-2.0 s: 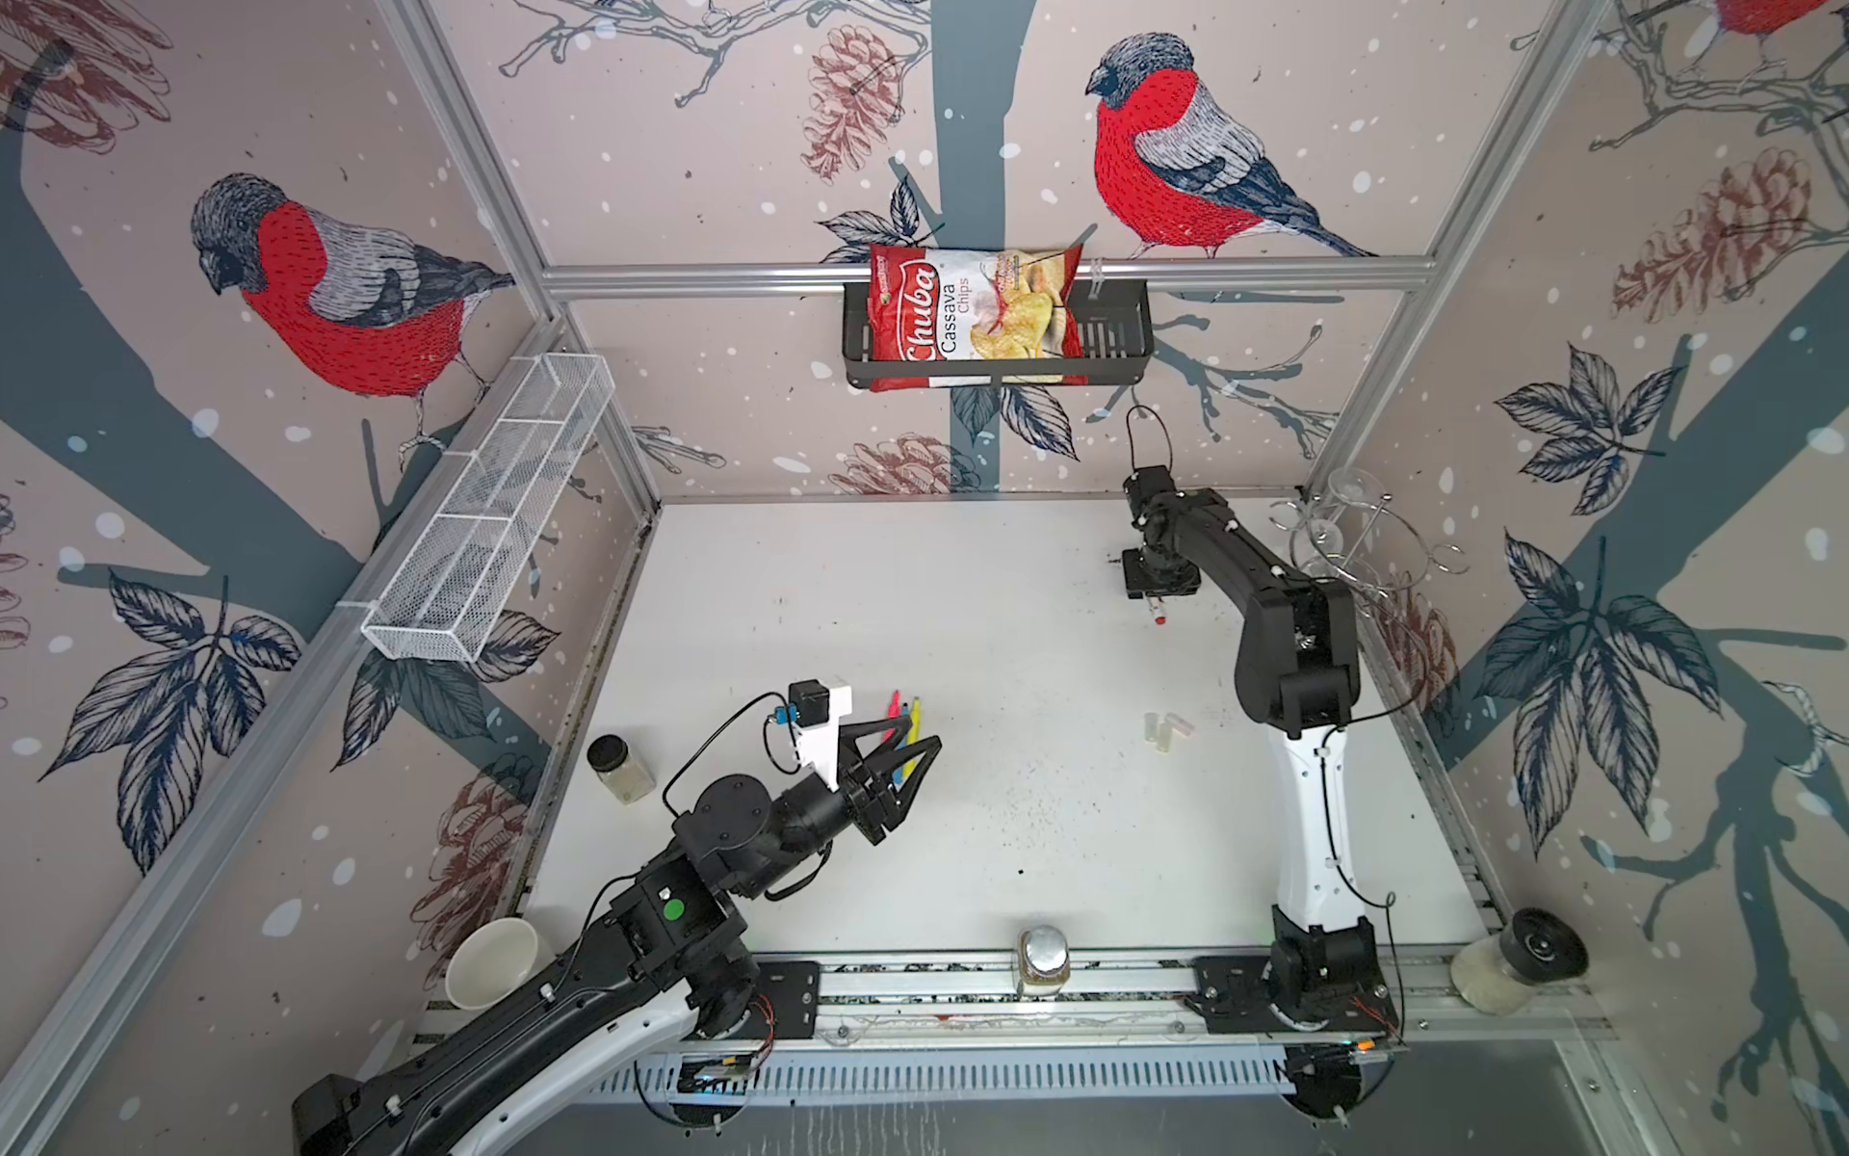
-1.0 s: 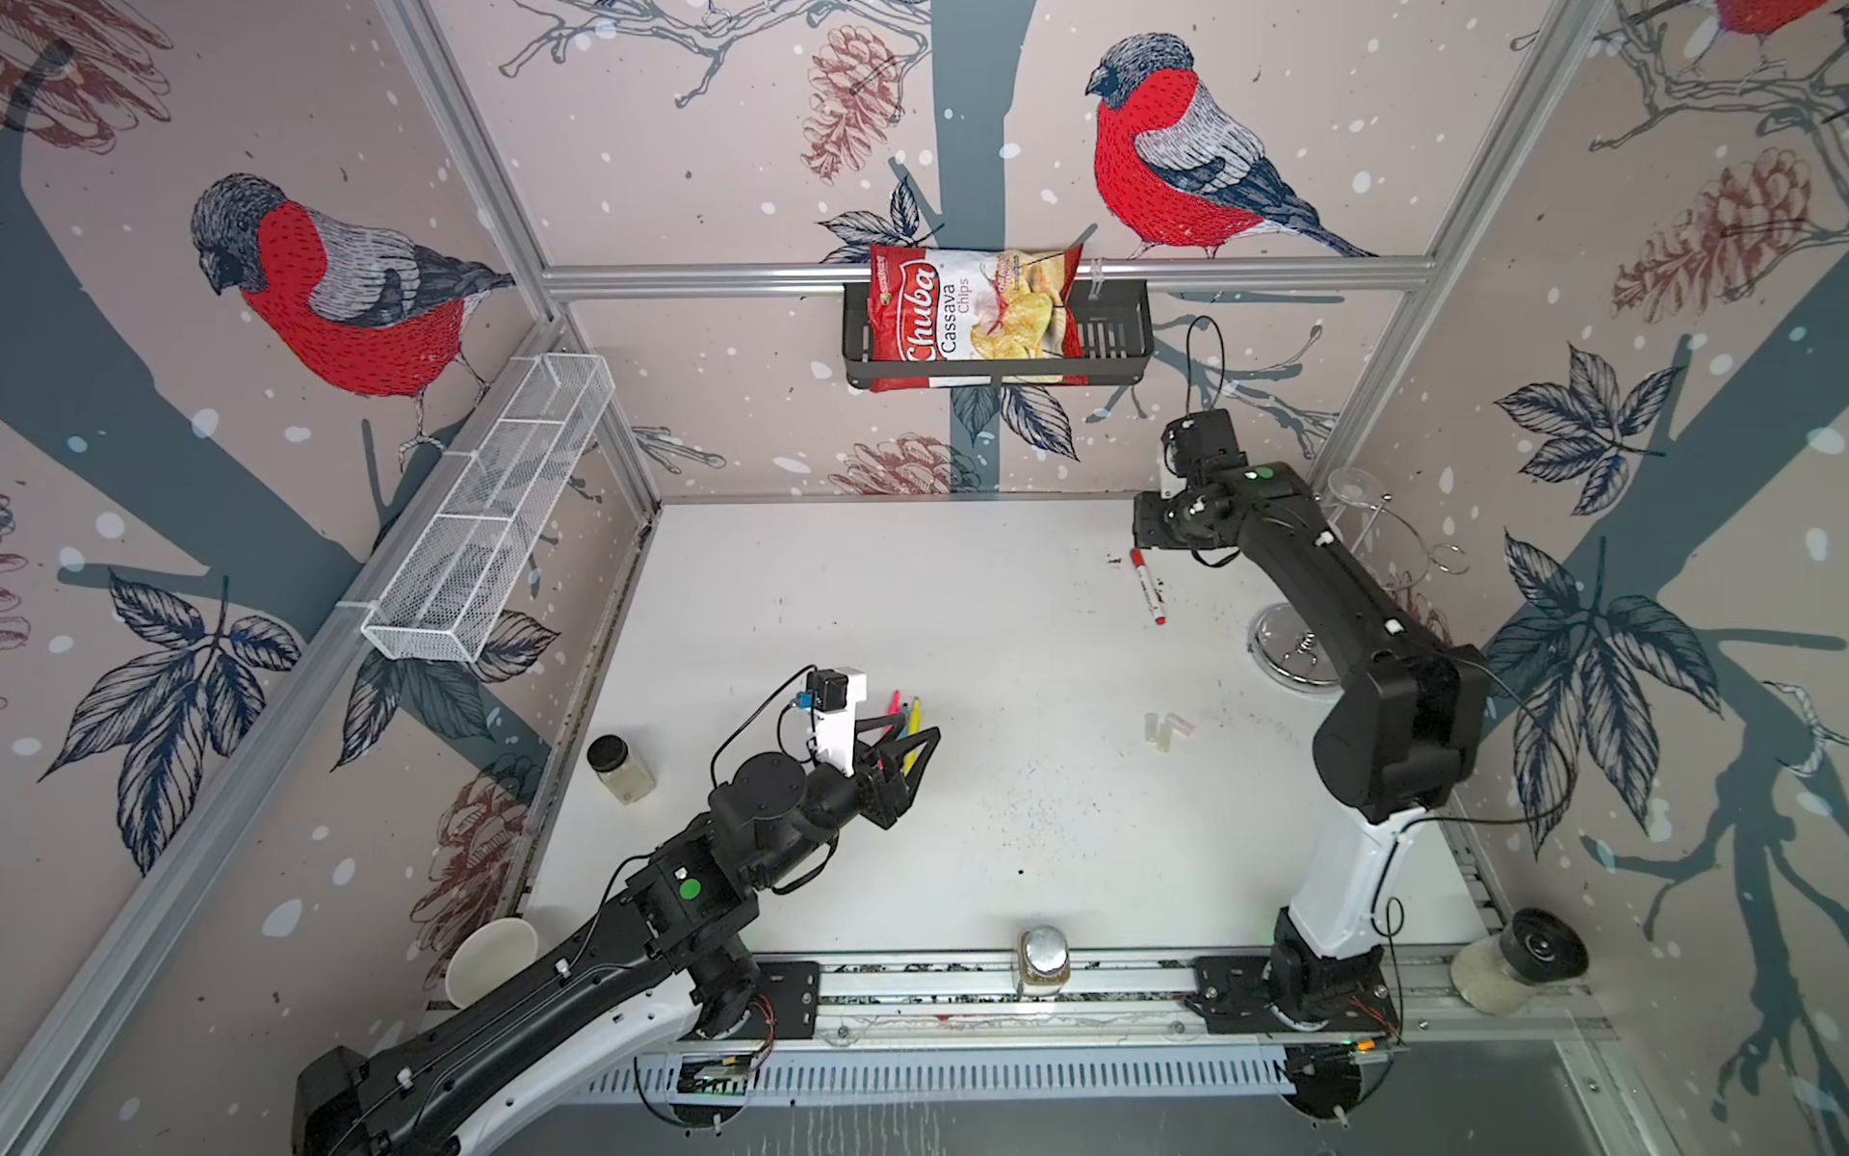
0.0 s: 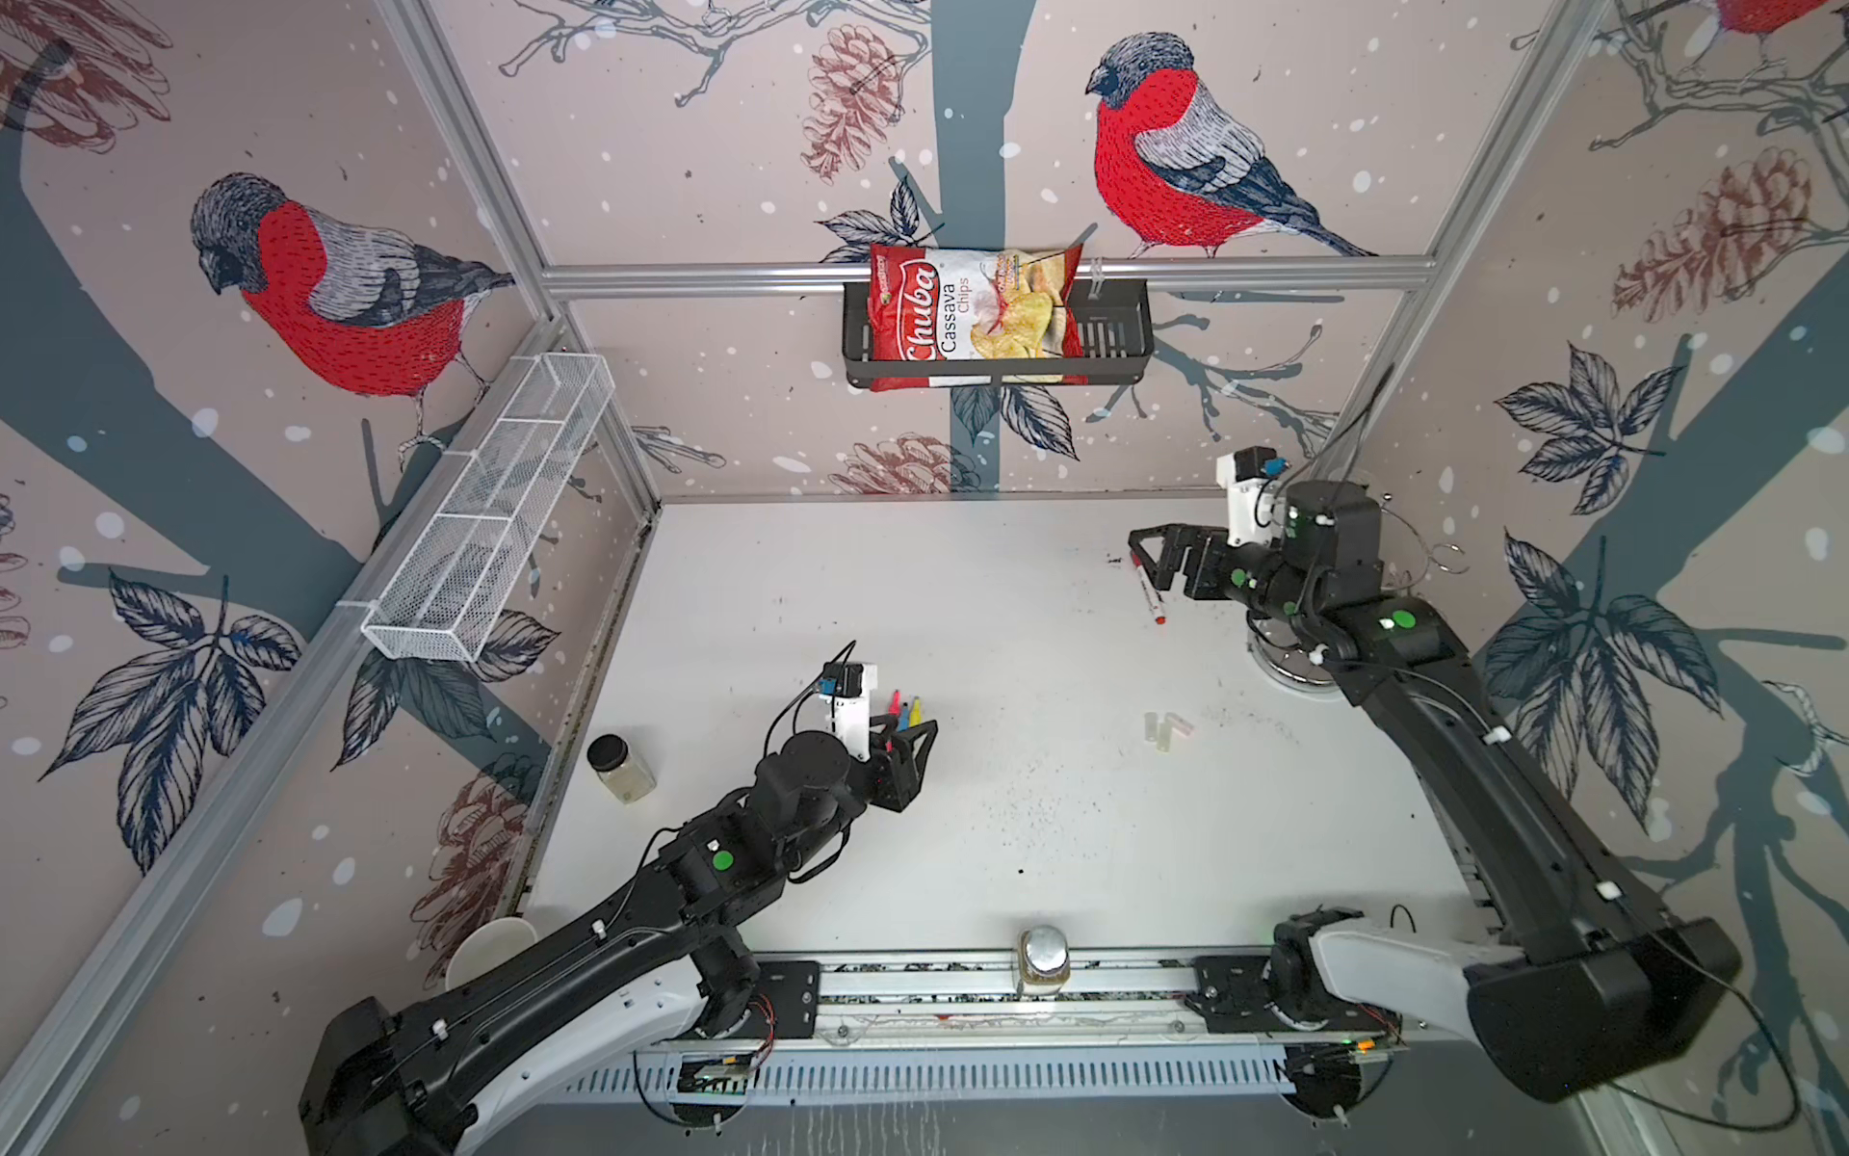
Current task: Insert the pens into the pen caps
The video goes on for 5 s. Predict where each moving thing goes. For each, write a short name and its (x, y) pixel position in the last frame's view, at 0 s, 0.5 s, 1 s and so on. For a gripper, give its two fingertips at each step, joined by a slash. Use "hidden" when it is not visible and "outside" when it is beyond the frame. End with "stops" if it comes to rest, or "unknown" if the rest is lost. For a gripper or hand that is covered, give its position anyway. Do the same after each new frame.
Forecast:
robot's left gripper: (897, 718)/(934, 725) (871, 713)/(905, 712) (865, 728)/(897, 726) (859, 738)/(886, 737) (870, 735)/(893, 734) (872, 739)/(893, 739) stops
robot's right gripper: (1132, 537)/(1195, 540) (1140, 556)/(1202, 565) (1131, 579)/(1191, 581) stops

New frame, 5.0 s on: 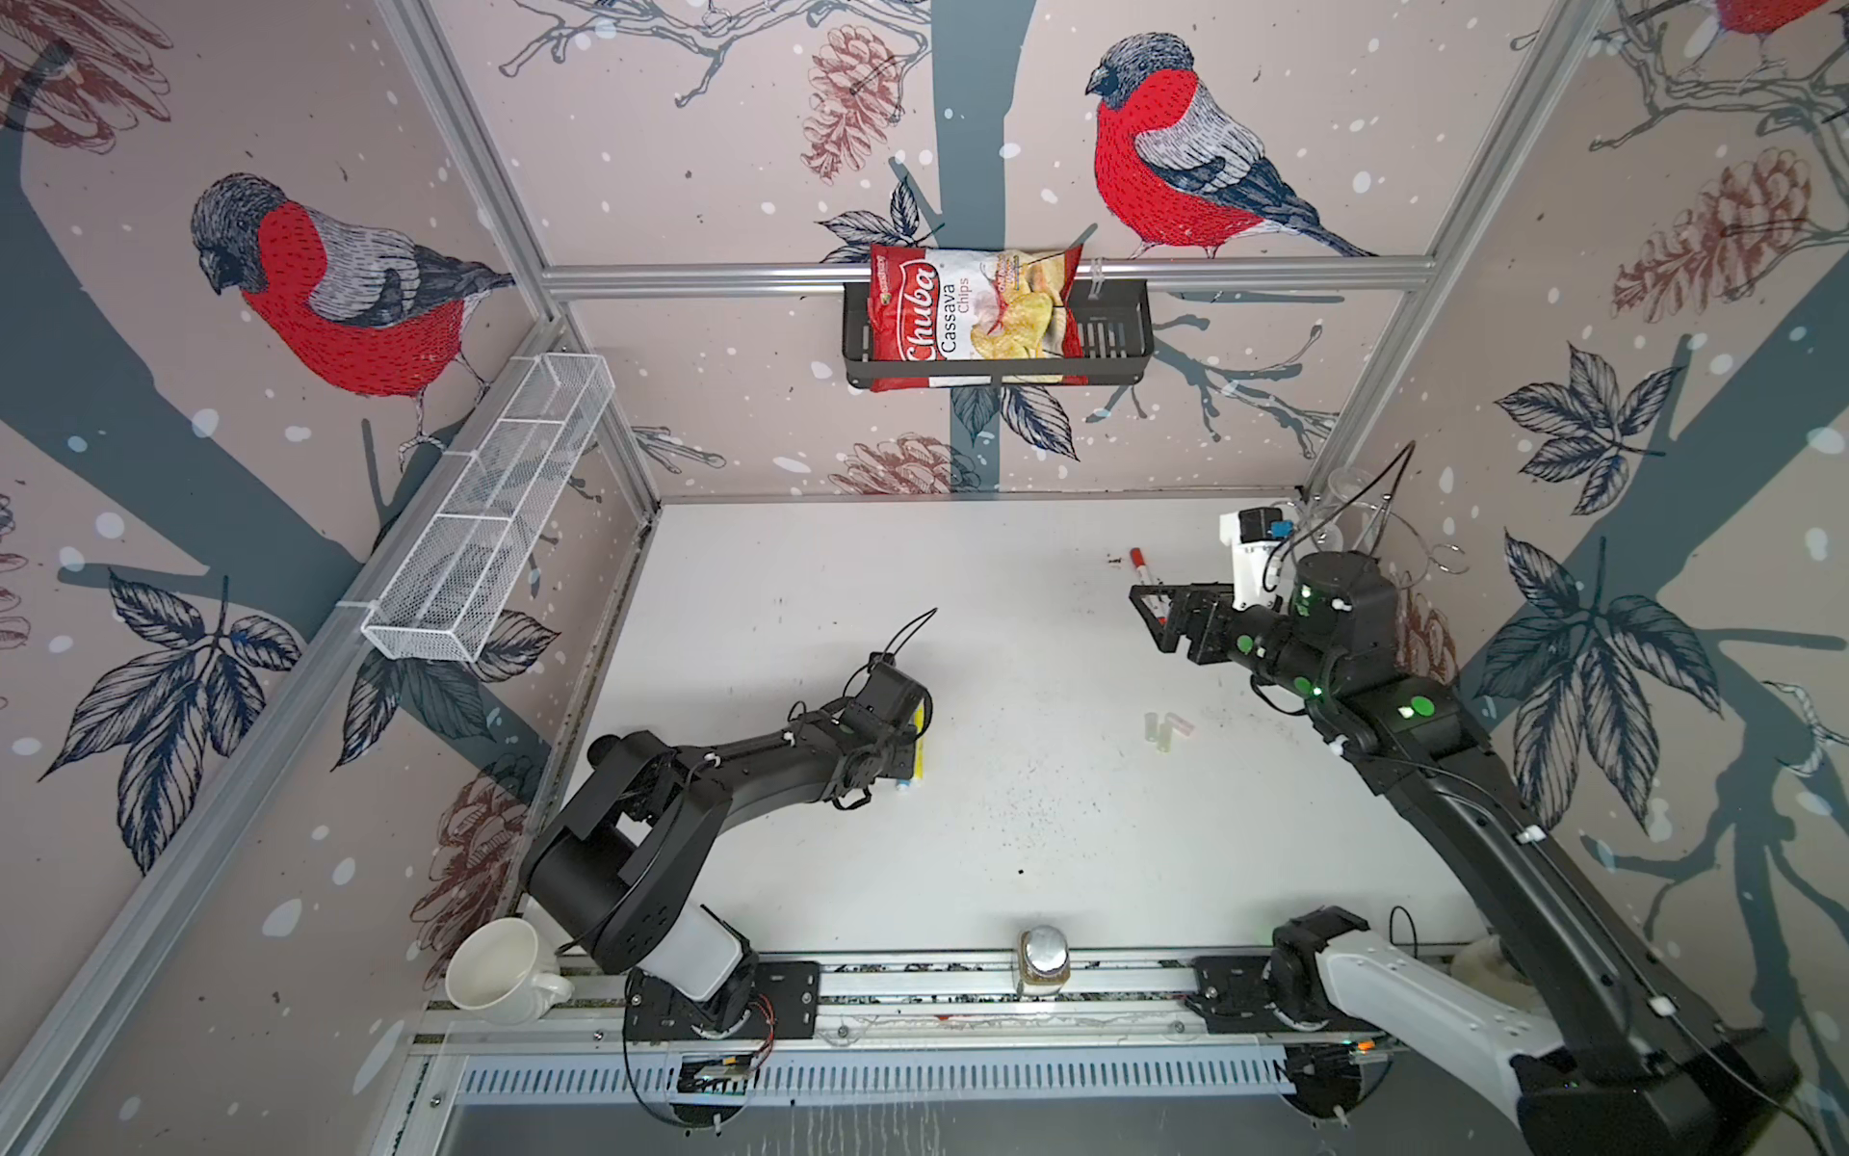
pink highlighter pen: hidden hidden (887, 699) (901, 696) (916, 696) (925, 698) stops
robot's left gripper: (881, 749)/(893, 750) (879, 748)/(890, 749) (877, 724)/(888, 724) (898, 712)/(908, 715) (913, 712)/(923, 715) (922, 717)/(932, 720) (926, 720)/(936, 724) (928, 718)/(937, 722) (932, 718)/(941, 722) (931, 718)/(941, 723) (932, 721)/(954, 733)
robot's right gripper: (1133, 592)/(1187, 590) (1134, 593)/(1188, 591) (1072, 641)/(1119, 627) (1011, 691)/(1048, 671) (977, 704)/(1009, 684) (941, 713)/(968, 694) (927, 717)/(950, 700) (922, 711)/(942, 698) stops

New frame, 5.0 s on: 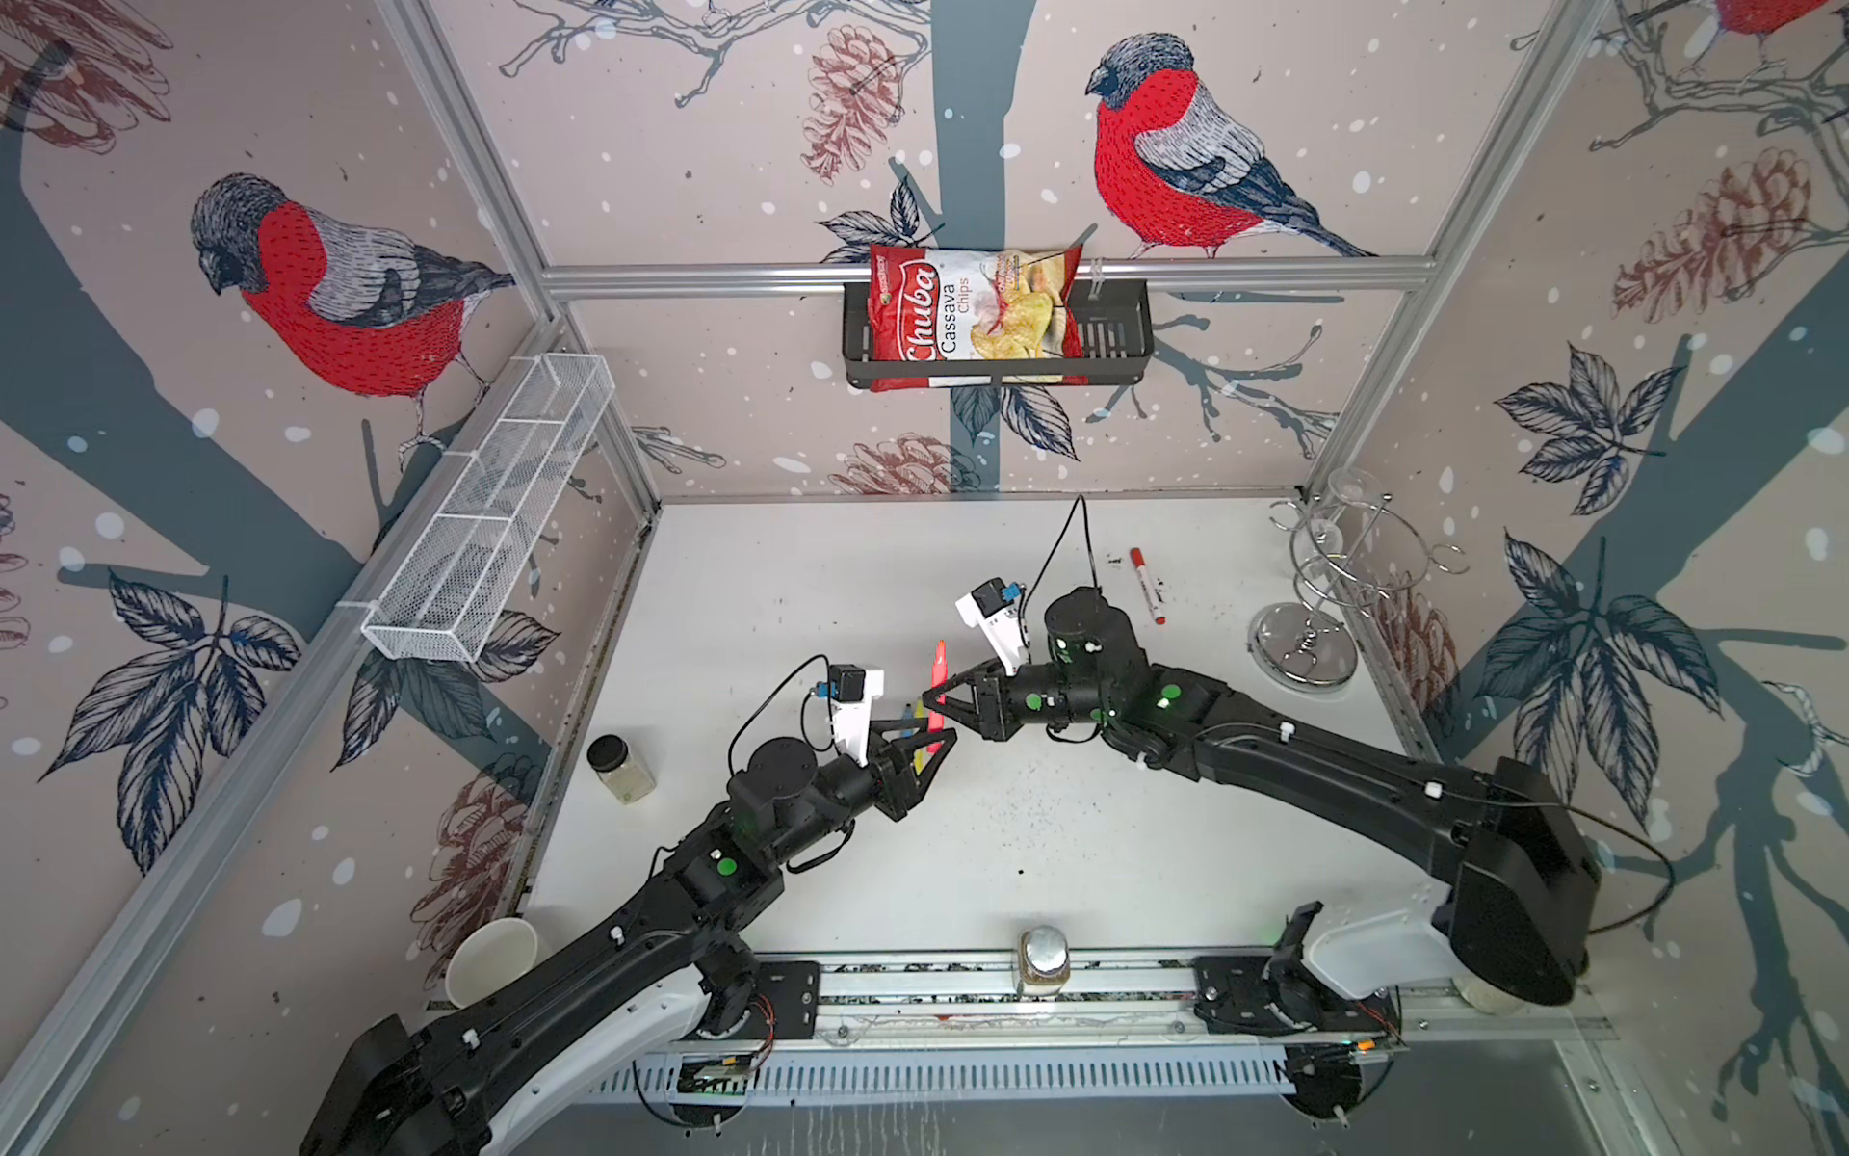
robot's right gripper: (924, 699)/(931, 695) (927, 701)/(933, 697) (925, 703)/(932, 698) (932, 700)/(962, 682) (1013, 675)/(1055, 665) (1109, 669)/(1161, 678) (1177, 704)/(1233, 720) (1174, 727)/(1230, 740) (1161, 729)/(1215, 738) (1158, 721)/(1204, 728) (1156, 717)/(1186, 721)

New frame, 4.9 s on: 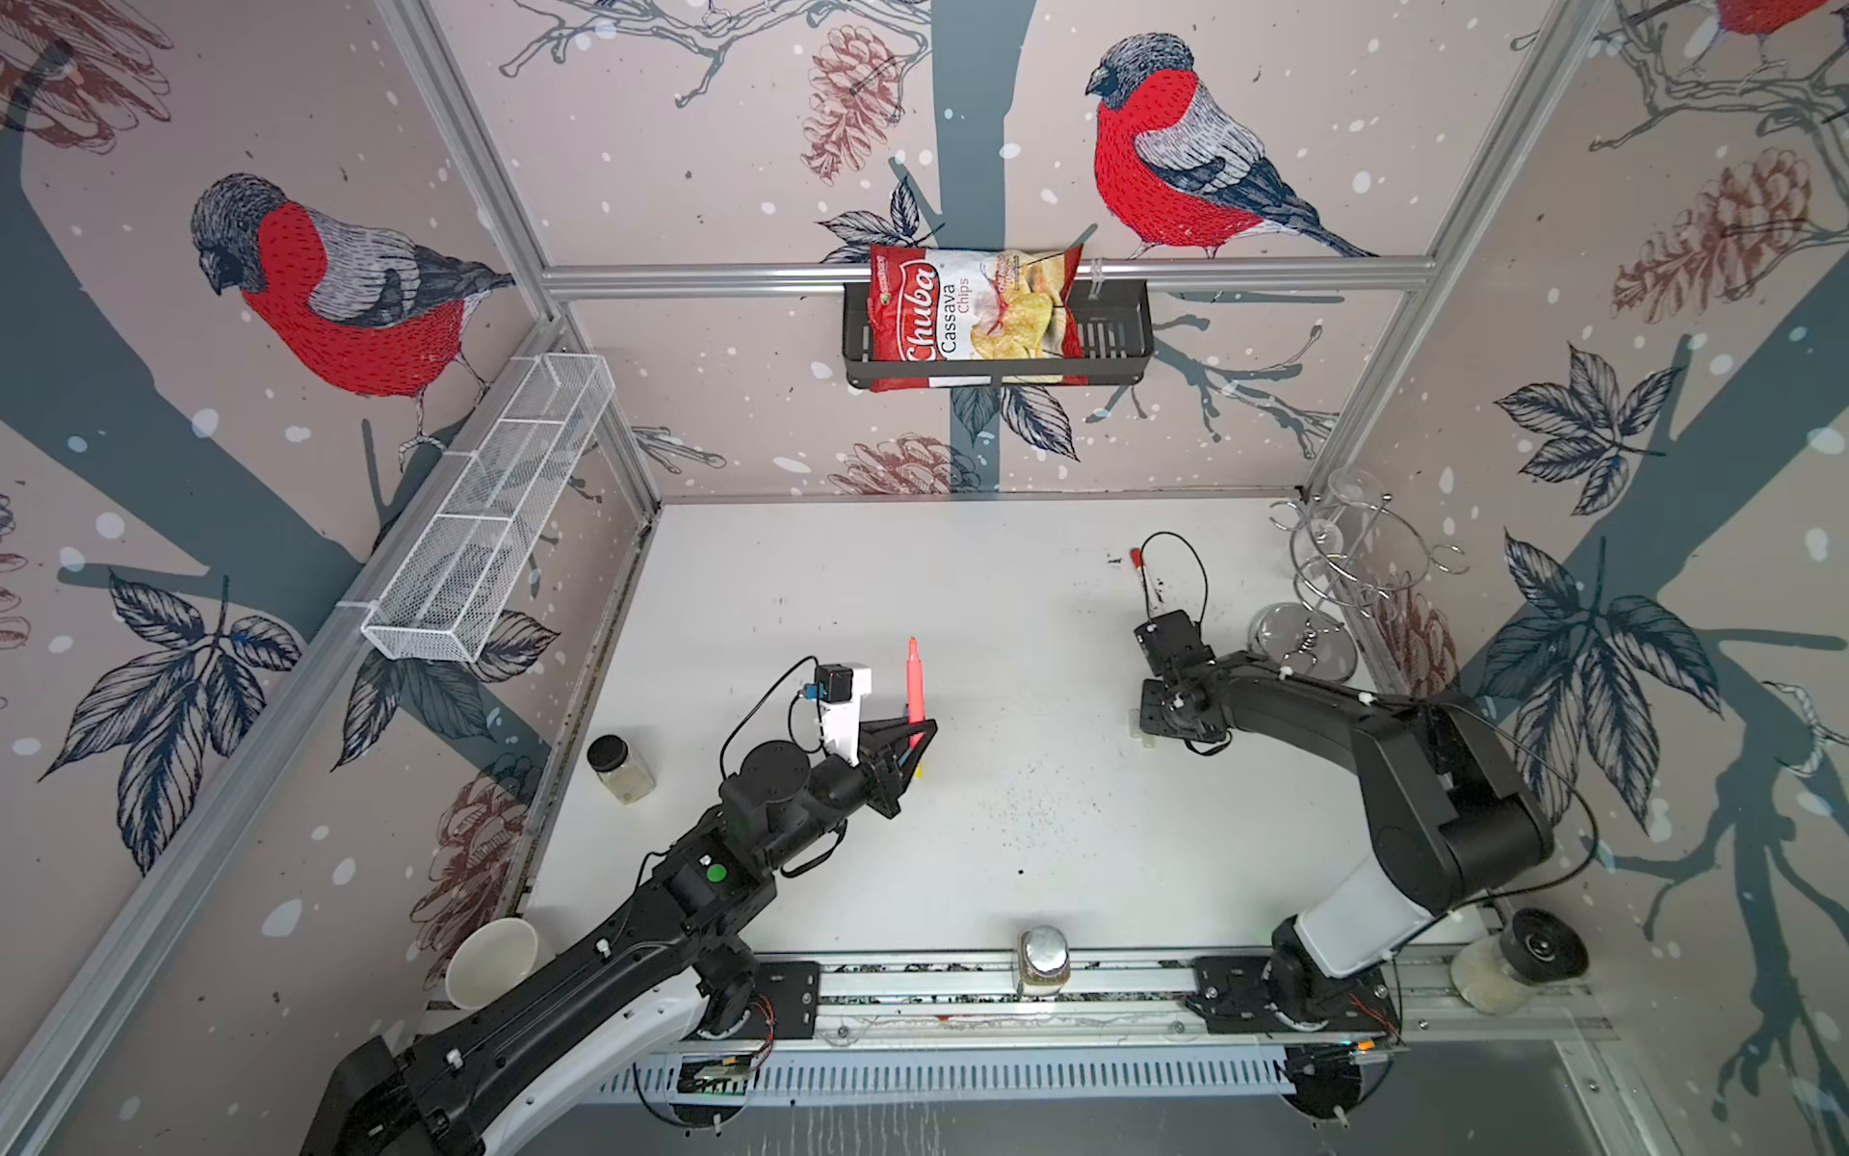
pink highlighter pen: (916, 691) (916, 691) (916, 691) (916, 691) (916, 691) (918, 691) (923, 695) (941, 707) (963, 720) (989, 731) (1005, 731)
translucent pink pen cap: hidden hidden hidden hidden hidden hidden hidden hidden (1115, 639) (1091, 636) (1070, 633)
robot's left gripper: (926, 721)/(934, 725) (926, 721)/(934, 725) (925, 722)/(933, 726) (925, 724)/(933, 727) (926, 722)/(934, 725) (927, 722)/(936, 726) (932, 727)/(939, 731) (947, 738)/(954, 743) (967, 751)/(975, 756) (995, 764)/(1002, 769) (1012, 767)/(1018, 773)
robot's right gripper: (1156, 716)/(1190, 721) (1148, 724)/(1178, 729) (1154, 718)/(1179, 723) (1159, 718)/(1175, 721) (1164, 725)/(1175, 727) (1153, 710)/(1163, 712) (1142, 679)/(1152, 681) (1129, 664)/(1139, 666) (1116, 637)/(1124, 638) (1090, 630)/(1096, 631) (1069, 627)/(1074, 626)

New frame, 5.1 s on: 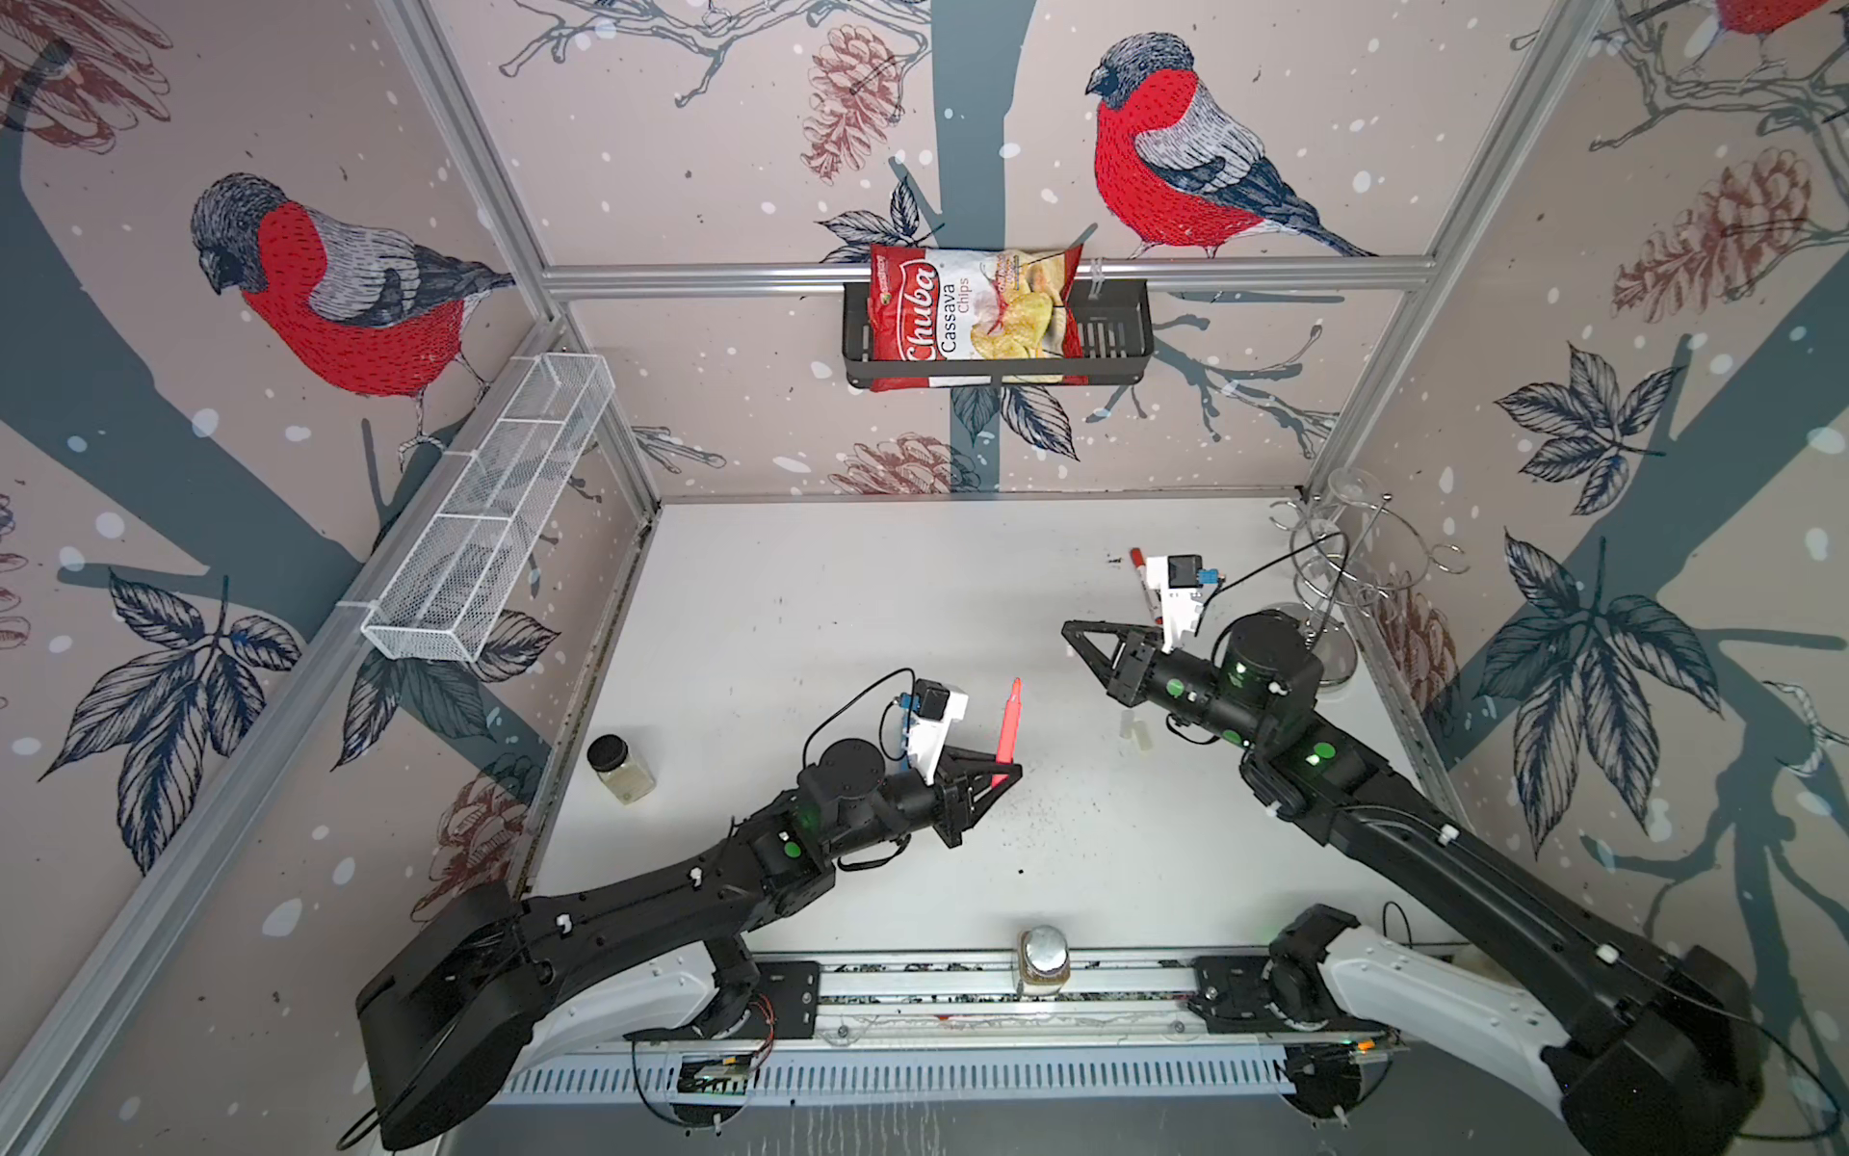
translucent pink pen cap: (1066, 633) (1046, 640) (1036, 643) (1030, 648) (1029, 653) (1024, 658) (1020, 661) (1017, 664) stops
robot's right gripper: (1065, 628)/(1070, 627) (1044, 635)/(1049, 633) (1033, 637)/(1038, 636) (1028, 644)/(1032, 642) (1026, 648)/(1030, 646) (1021, 654)/(1026, 652) (1018, 657)/(1022, 654) (1014, 657)/(1018, 654) stops

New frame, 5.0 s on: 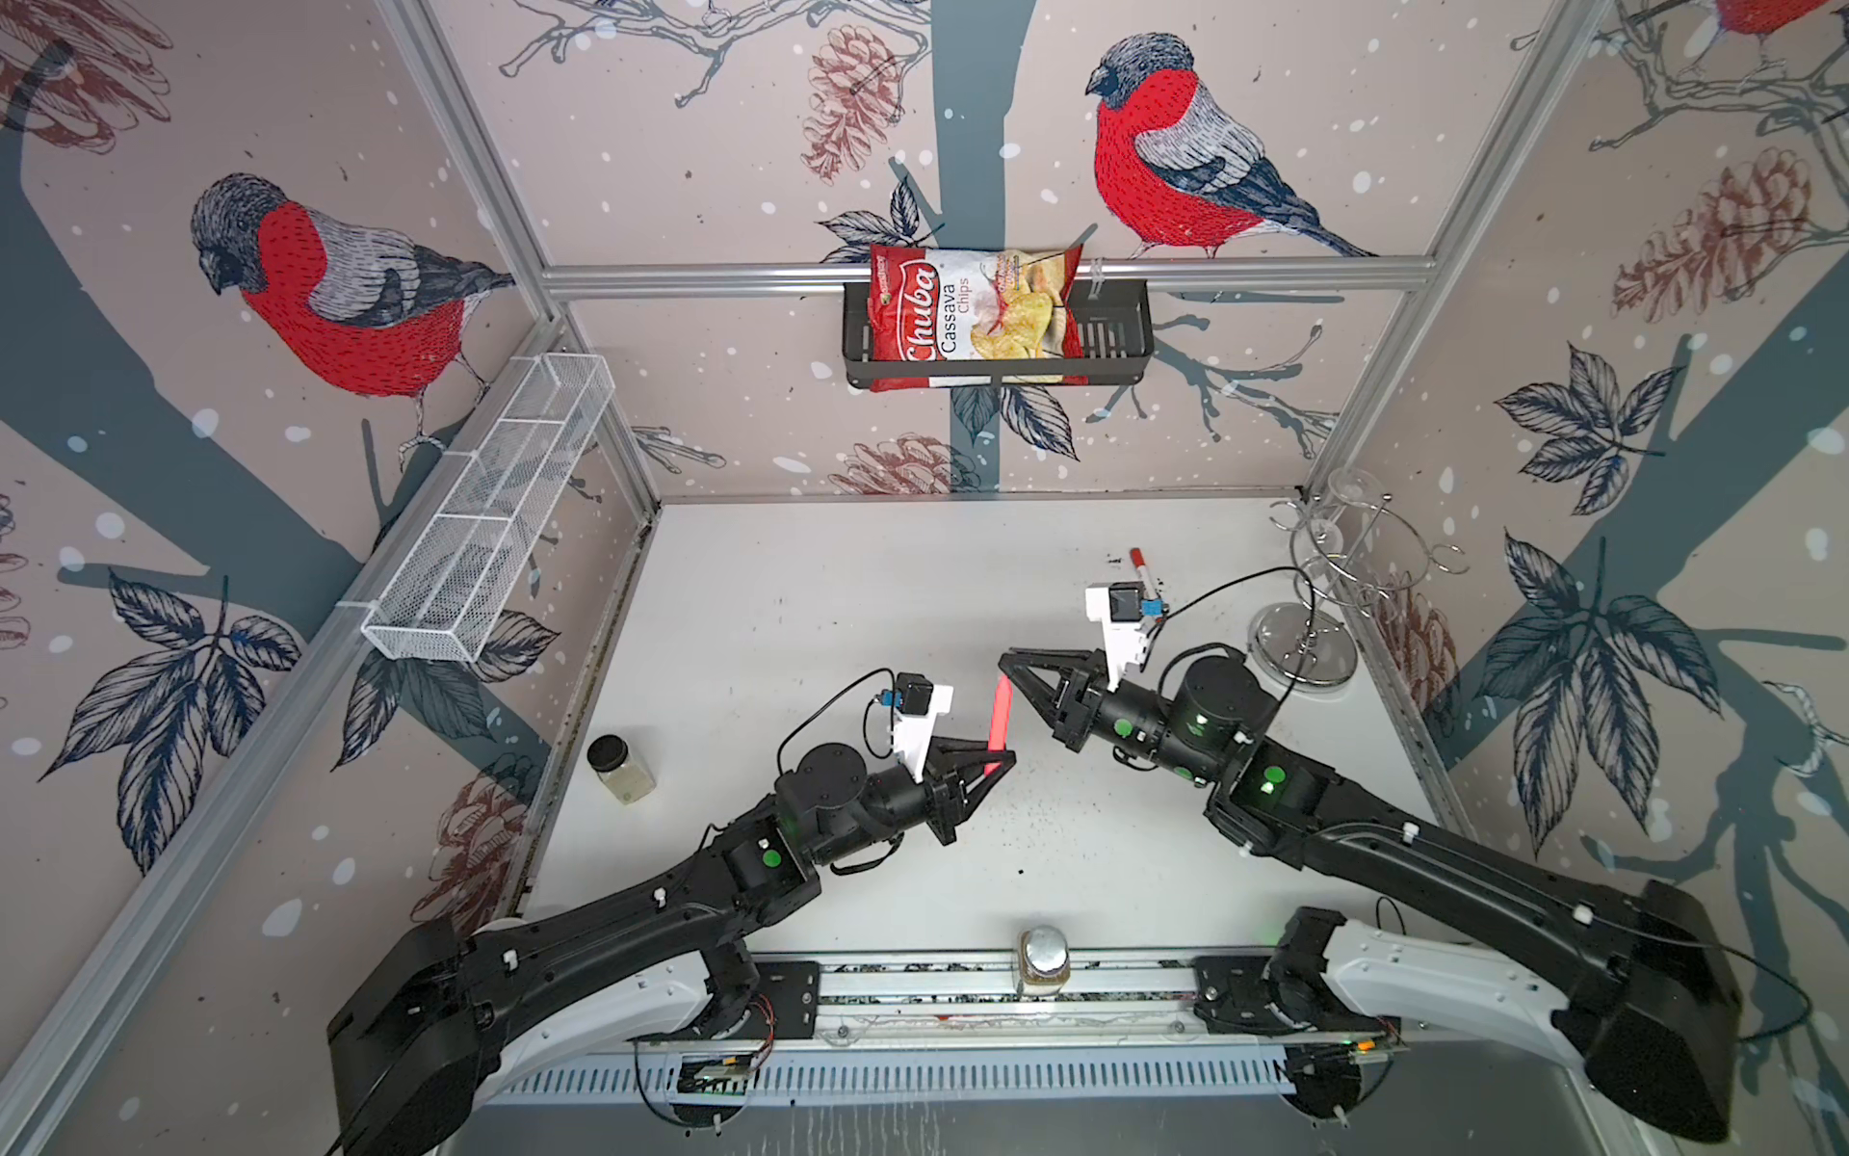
pink highlighter pen: (1000, 720) (997, 720) (988, 723) (979, 724) (971, 720) (960, 705) (935, 670) (934, 669) (941, 675) stops
translucent pink pen cap: (1005, 668) (1000, 668) (992, 671) (985, 672) (977, 668) (962, 654) (927, 621) (926, 620) (936, 626) (950, 632) (953, 636)
robot's left gripper: (1005, 746)/(1012, 752) (1003, 745)/(1010, 752) (995, 749)/(1001, 756) (986, 750)/(992, 757) (979, 741)/(986, 748) (971, 730)/(978, 736) (952, 697)/(960, 703) (953, 697)/(960, 703) (959, 702)/(966, 707) (968, 713)/(975, 718) (970, 714)/(977, 720)
robot's right gripper: (1001, 662)/(1006, 658) (995, 666)/(999, 661) (989, 673)/(993, 668) (981, 677)/(986, 671) (970, 669)/(975, 664) (964, 689)/(974, 680) (962, 735)/(982, 712) (979, 716)/(998, 694) (962, 697)/(981, 676) (941, 689)/(959, 671) (934, 691)/(946, 679)

